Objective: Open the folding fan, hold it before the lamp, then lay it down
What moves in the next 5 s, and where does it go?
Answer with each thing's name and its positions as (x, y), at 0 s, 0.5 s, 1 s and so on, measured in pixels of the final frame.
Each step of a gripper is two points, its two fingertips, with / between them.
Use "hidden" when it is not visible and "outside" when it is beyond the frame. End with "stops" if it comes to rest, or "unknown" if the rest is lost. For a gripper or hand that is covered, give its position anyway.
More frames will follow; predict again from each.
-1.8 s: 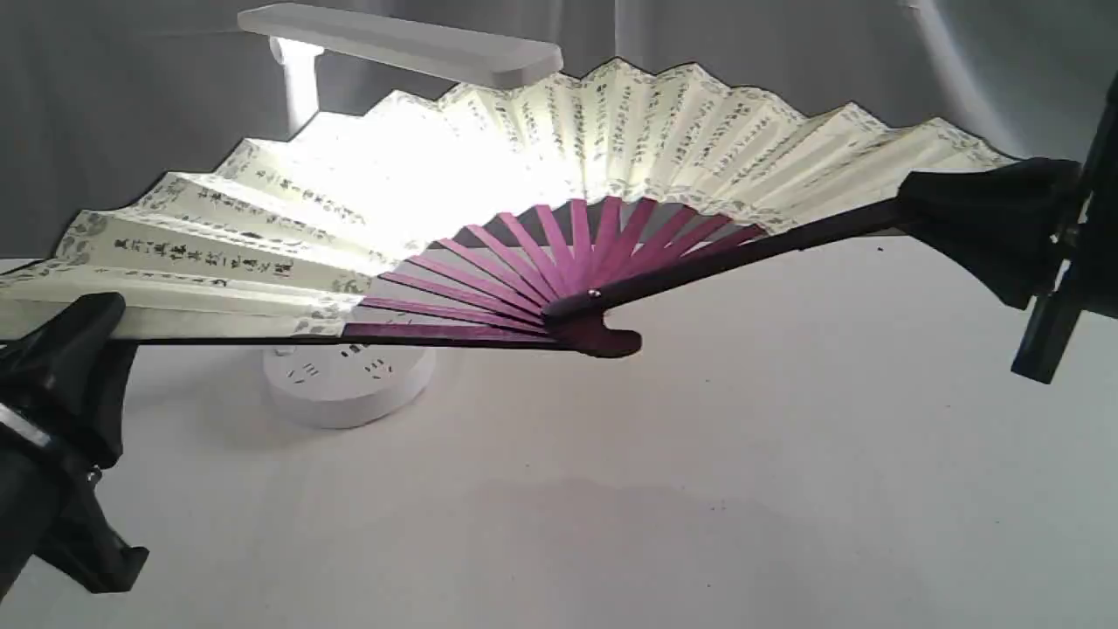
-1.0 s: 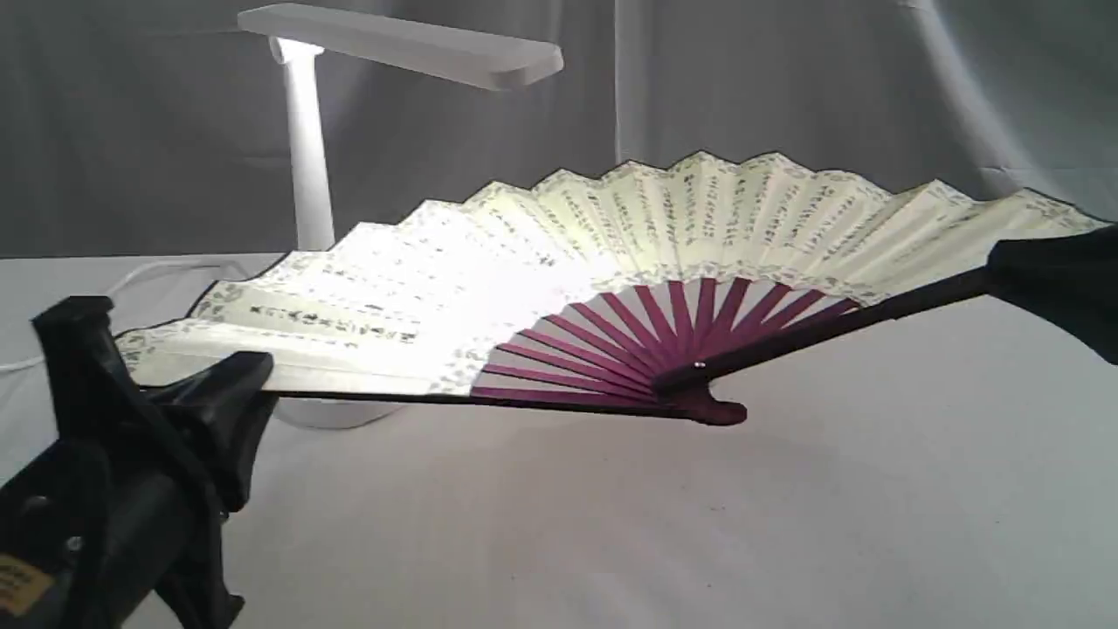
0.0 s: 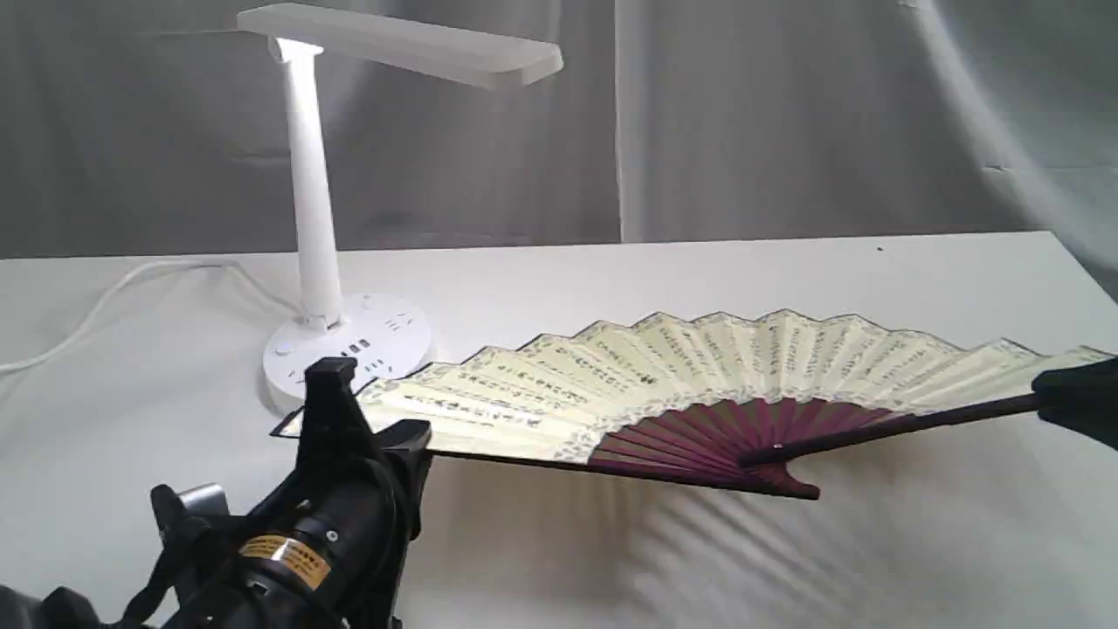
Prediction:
paper folding fan with purple ribs: (727, 400) (742, 406) (762, 423) (772, 437) stops
robot's left gripper: (416, 439)/(416, 436) (461, 448)/(460, 444) (469, 476)/(462, 422) (464, 480)/(479, 389) (444, 441)/(485, 366) (401, 429)/(457, 395) (381, 488)/(382, 487) (120, 564)/(120, 564) (41, 565)/(41, 565) (67, 539)/(67, 539) (54, 517)/(54, 517)
robot's right gripper: (1039, 382)/(1045, 401) (1051, 420)/(1058, 439) (1058, 434)/(1072, 465) (1051, 440)/(1107, 523) (1005, 434)/(1064, 502) (917, 458)/(977, 510) (869, 478)/(927, 504) (933, 459)/(961, 463) (1020, 493)/(1049, 491) (1070, 533)/(1070, 533) outside

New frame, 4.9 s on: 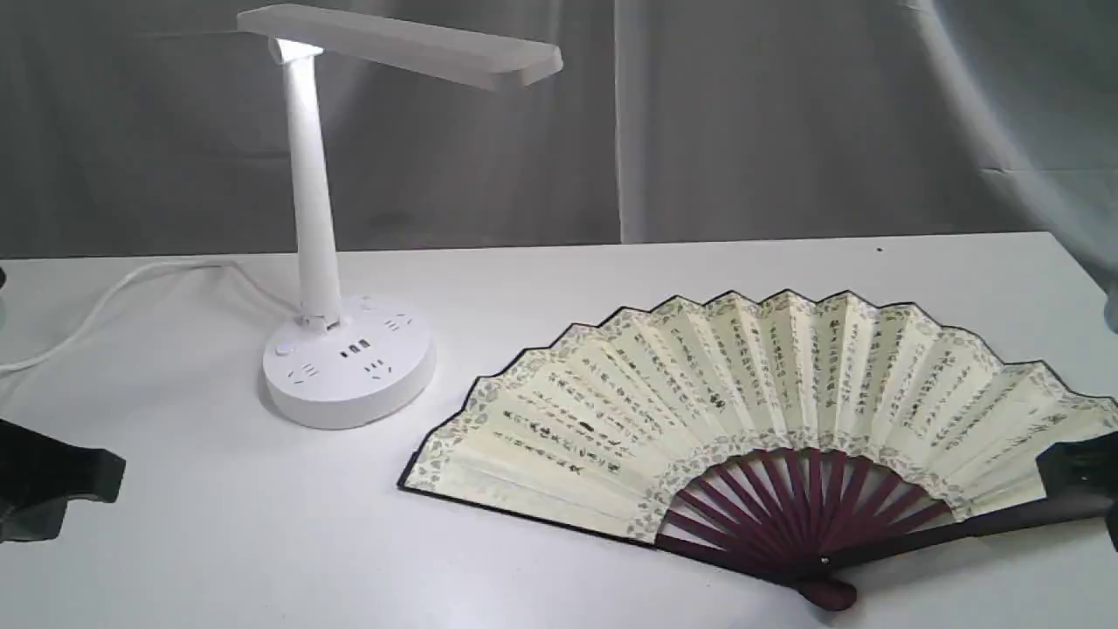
robot's left gripper: (56, 518)/(56, 518) (10, 456)/(11, 456) outside outside outside outside outside outside outside stops

